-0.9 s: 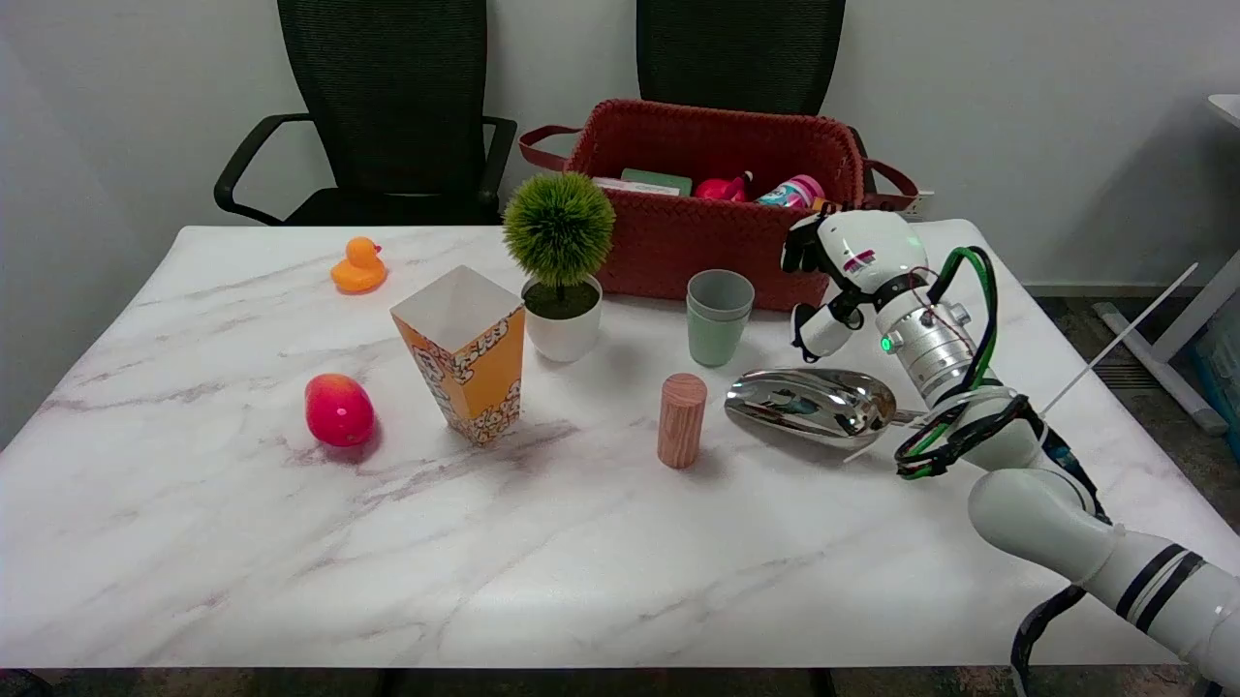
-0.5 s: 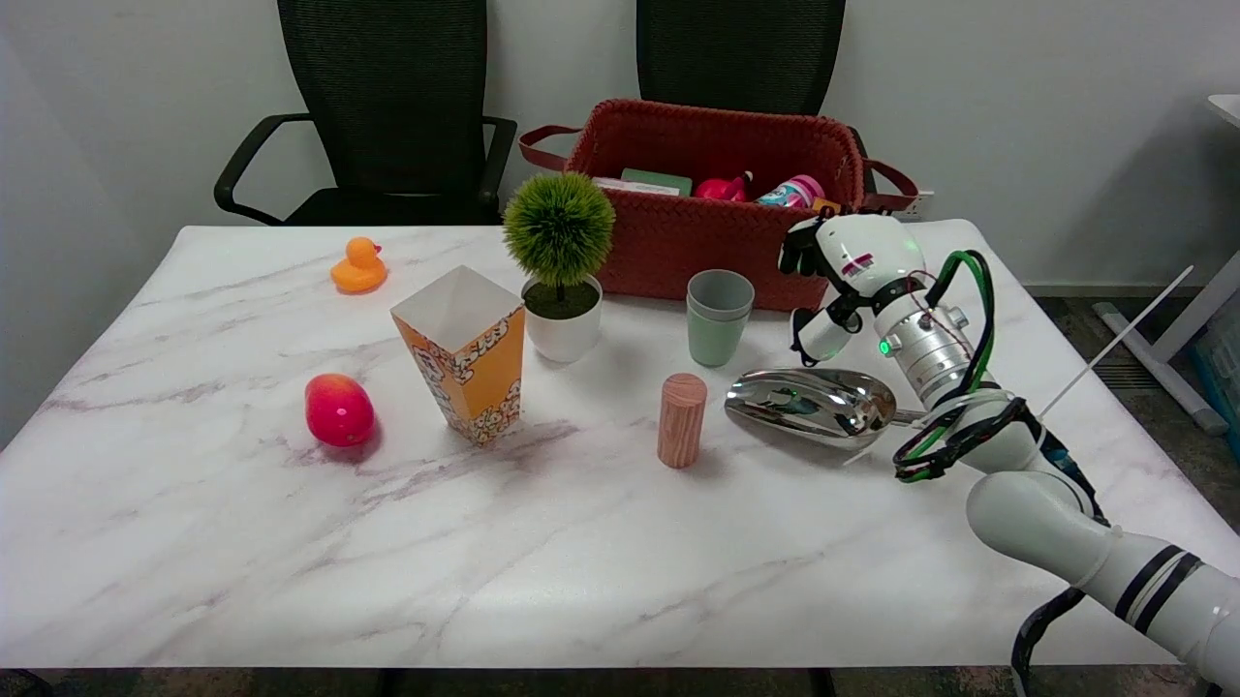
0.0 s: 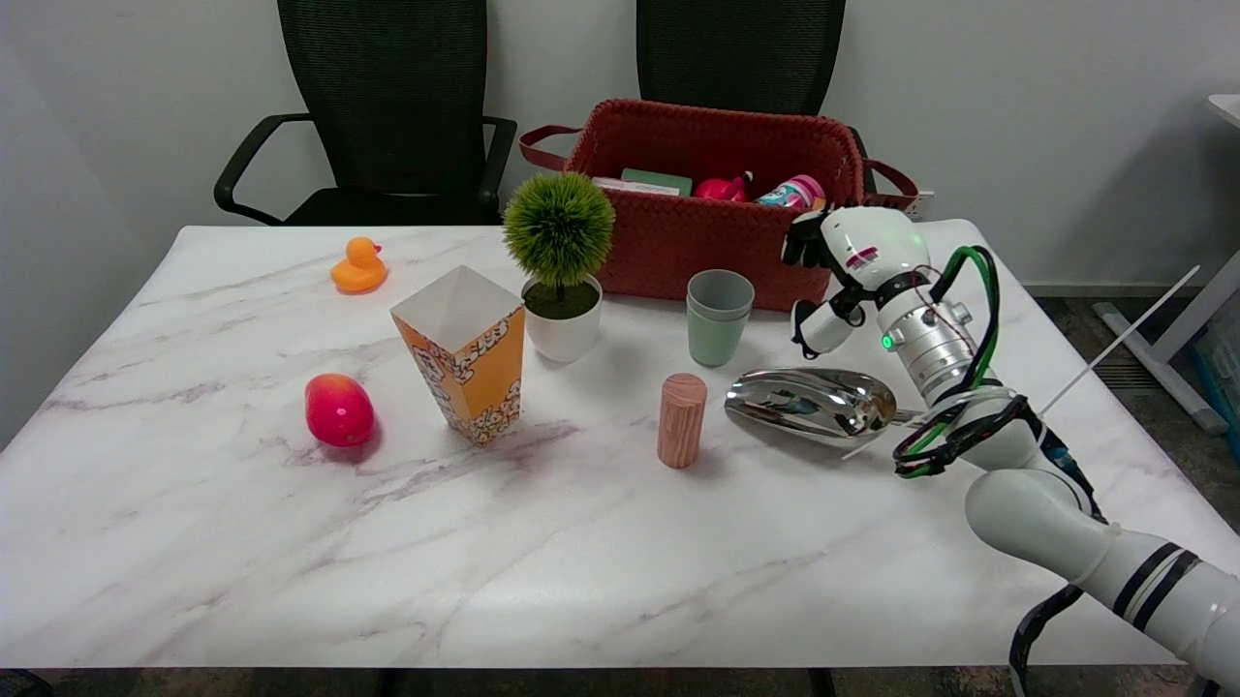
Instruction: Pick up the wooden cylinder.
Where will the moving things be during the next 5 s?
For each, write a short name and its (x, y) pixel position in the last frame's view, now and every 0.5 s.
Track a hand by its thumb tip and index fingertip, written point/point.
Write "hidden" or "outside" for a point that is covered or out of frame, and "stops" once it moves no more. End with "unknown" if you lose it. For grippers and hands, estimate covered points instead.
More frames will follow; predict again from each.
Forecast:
five-fingered robot hand: (802, 347)/(789, 259) (794, 296)/(804, 128) (765, 316)/(814, 89) (751, 311)/(838, 62) (725, 311)/(866, 50) (712, 316)/(866, 82) (703, 322)/(858, 124) (694, 327)/(851, 167) (677, 346)/(818, 202) (661, 364)/(785, 238) (641, 385)/(757, 264)

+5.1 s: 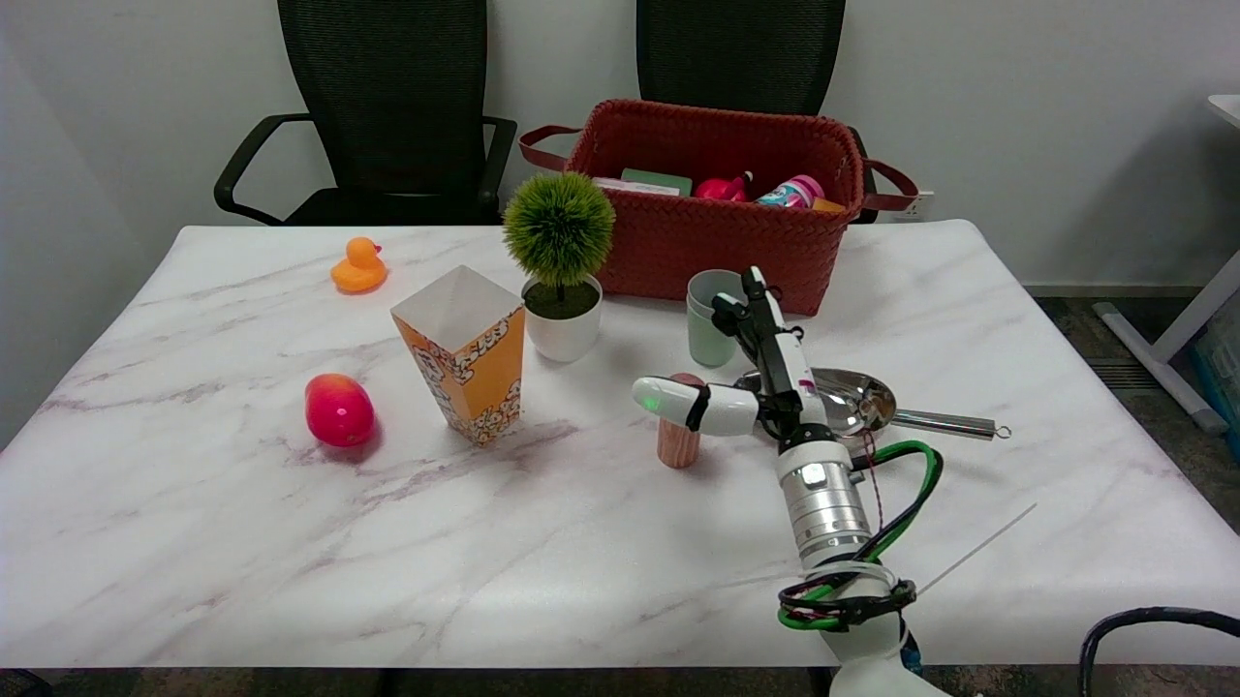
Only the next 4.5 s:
wooden cylinder: (680, 420) (680, 420) (680, 420) (680, 420) (680, 420) (680, 420) (680, 420) (690, 428) (699, 428) (698, 391)
five-fingered robot hand: (637, 389)/(752, 269) (618, 399)/(723, 290) (606, 418)/(709, 302) (608, 428)/(705, 310) (612, 426)/(705, 316) (608, 423)/(698, 317) (603, 416)/(682, 323) (616, 391)/(651, 379) (620, 387)/(661, 381) (619, 349)/(658, 343)

